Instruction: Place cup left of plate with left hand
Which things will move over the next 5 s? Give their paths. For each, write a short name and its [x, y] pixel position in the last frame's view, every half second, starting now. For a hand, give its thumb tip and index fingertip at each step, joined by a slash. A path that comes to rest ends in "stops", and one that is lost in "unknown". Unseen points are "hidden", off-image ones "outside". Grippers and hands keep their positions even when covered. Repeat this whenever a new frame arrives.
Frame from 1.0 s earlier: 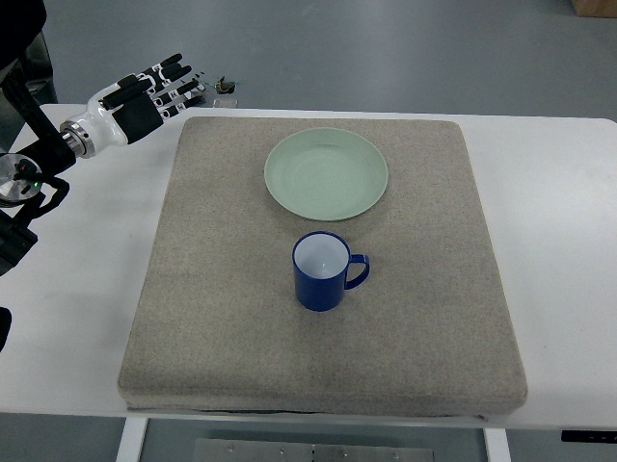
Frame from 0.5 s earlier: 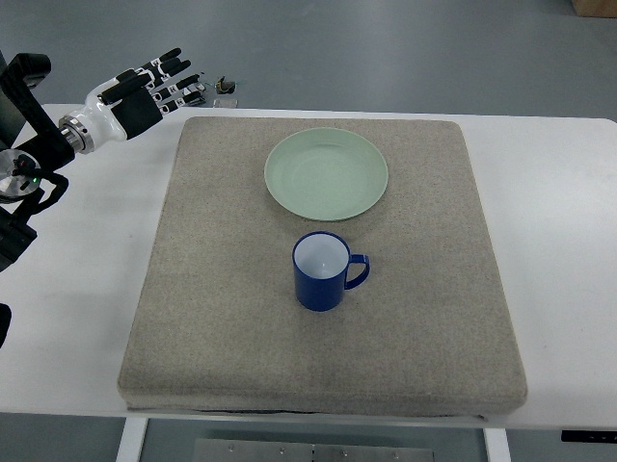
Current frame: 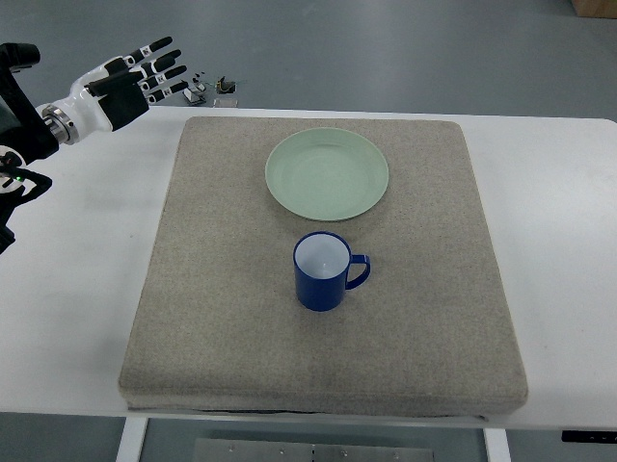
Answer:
blue mug: [324, 271] [324, 271] [324, 271] [324, 271] [324, 271] [324, 271] [323, 273] [252, 167] [189, 128] [189, 148] [199, 165]
black and white robot hand: [142, 75]/[171, 39] [208, 95]/[213, 51] [265, 207]/[284, 139] [294, 254]/[318, 183] [317, 287]/[343, 217] [325, 300]/[353, 231] [328, 296]/[338, 243] [265, 181]/[257, 140] [206, 132]/[187, 102] [208, 151]/[189, 123] [217, 167]/[200, 131]

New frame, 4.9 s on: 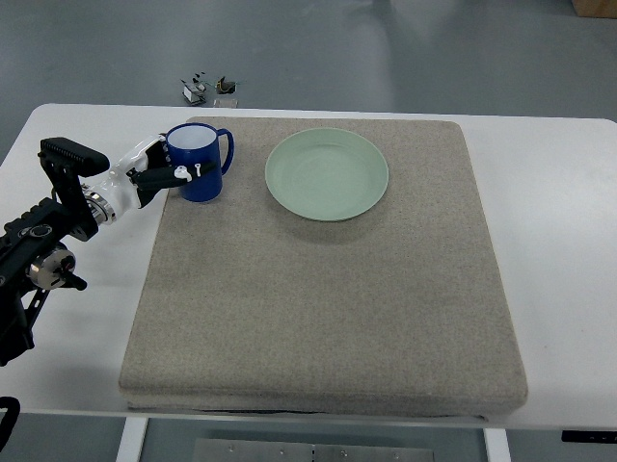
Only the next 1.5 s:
blue mug: [198, 162] [202, 174] stops
black and white robot hand: [216, 165]/[197, 136] [221, 172]/[208, 117] [150, 143]/[168, 80] [153, 62]/[153, 32]

